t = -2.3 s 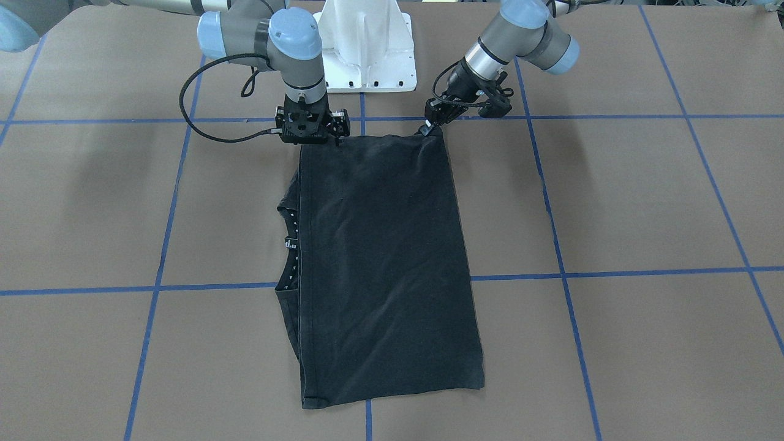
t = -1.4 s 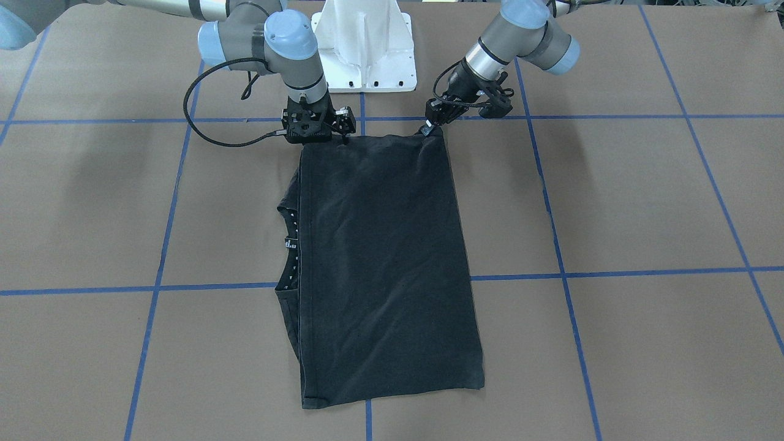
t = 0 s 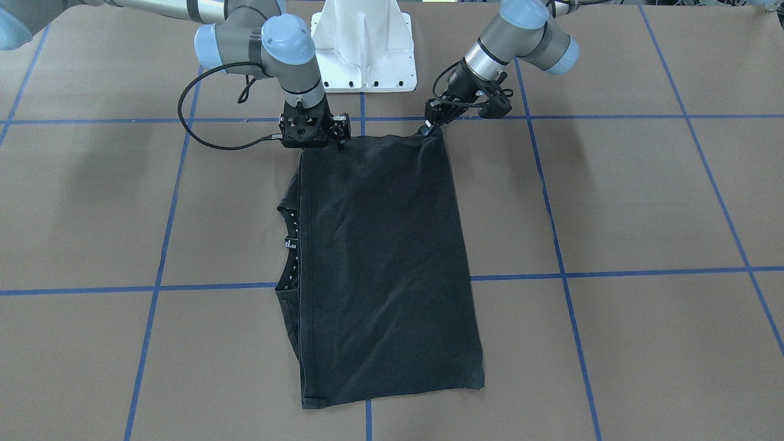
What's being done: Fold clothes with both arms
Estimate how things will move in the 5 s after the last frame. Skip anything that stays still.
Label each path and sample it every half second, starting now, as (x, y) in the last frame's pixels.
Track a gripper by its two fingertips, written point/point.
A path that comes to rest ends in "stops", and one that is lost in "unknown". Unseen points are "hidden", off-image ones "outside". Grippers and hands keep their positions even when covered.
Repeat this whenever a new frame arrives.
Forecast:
black T-shirt: (379, 269) (379, 269) (379, 269) (380, 269) (379, 259) (377, 235) (375, 210) (375, 207) (376, 223) (377, 243) (377, 255)
robot's left gripper: (425, 136)/(424, 136) (425, 136)/(425, 136) (426, 136)/(425, 136) (425, 134)/(424, 134) (422, 123)/(421, 123) (419, 89)/(419, 89) (412, 72)/(412, 72) (416, 86)/(415, 85) (425, 145)/(424, 145) (449, 233)/(449, 233) (458, 266)/(457, 266)
robot's right gripper: (340, 148)/(305, 148) (338, 149)/(313, 149) (327, 150)/(327, 150) (328, 147)/(327, 147) (319, 126)/(318, 126) (320, 103)/(320, 103) (319, 85)/(318, 85) (320, 99)/(319, 99) (322, 149)/(321, 149) (327, 226)/(326, 226) (331, 276)/(330, 276)

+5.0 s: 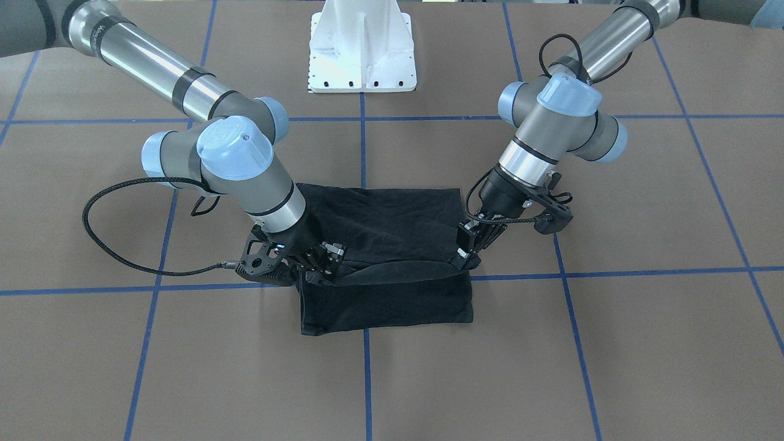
black T-shirt: (377, 255) (375, 263) (372, 270) (370, 277) stops
robot's left gripper: (458, 266)/(457, 267) (451, 277)/(450, 277) (453, 280)/(450, 281) (469, 273)/(444, 279) (530, 255)/(501, 254) (665, 252)/(627, 247) (771, 250)/(718, 244) outside/(758, 246) outside outside outside
robot's right gripper: (331, 277)/(330, 277) (320, 294)/(319, 294) (320, 299)/(317, 299) (337, 301)/(296, 295) (289, 305)/(241, 302) (164, 288)/(107, 291) (59, 277)/outside outside outside outside outside

